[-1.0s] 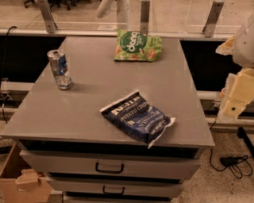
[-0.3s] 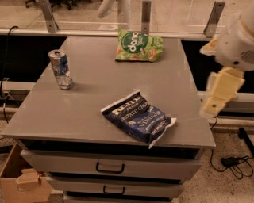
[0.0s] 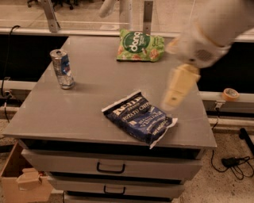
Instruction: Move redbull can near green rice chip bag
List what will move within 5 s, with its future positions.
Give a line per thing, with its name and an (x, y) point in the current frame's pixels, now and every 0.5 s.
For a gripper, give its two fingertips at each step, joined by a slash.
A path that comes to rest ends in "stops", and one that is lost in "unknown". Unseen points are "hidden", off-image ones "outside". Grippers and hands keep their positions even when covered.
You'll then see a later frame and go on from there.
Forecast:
redbull can: (60, 70) (60, 70) (60, 70) (60, 70) (60, 70) (60, 70) (60, 70) (63, 67) (70, 60) stops
robot gripper: (167, 108)/(167, 94) (123, 99)/(123, 87) (119, 99)/(119, 87) (97, 97)/(98, 85) (76, 95)/(77, 82) (62, 92)/(65, 77) (55, 87)/(59, 74) (56, 79)/(60, 69) (63, 67)/(67, 60) stops

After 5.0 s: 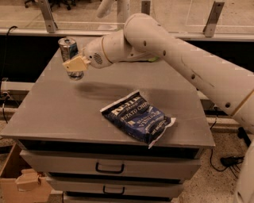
redbull can: (71, 59) (94, 45) (125, 28) (149, 27) (161, 34) (164, 41) (160, 46) (159, 49) stops
robot gripper: (64, 66)/(67, 59) (87, 52)/(90, 45) (117, 35)/(120, 29) (140, 34)/(143, 28) (152, 40)/(154, 34) (156, 46)/(158, 40) (152, 50)/(155, 44) (151, 54)/(154, 47) (149, 58)/(154, 47) (152, 58)/(159, 41) (164, 45)/(170, 30)

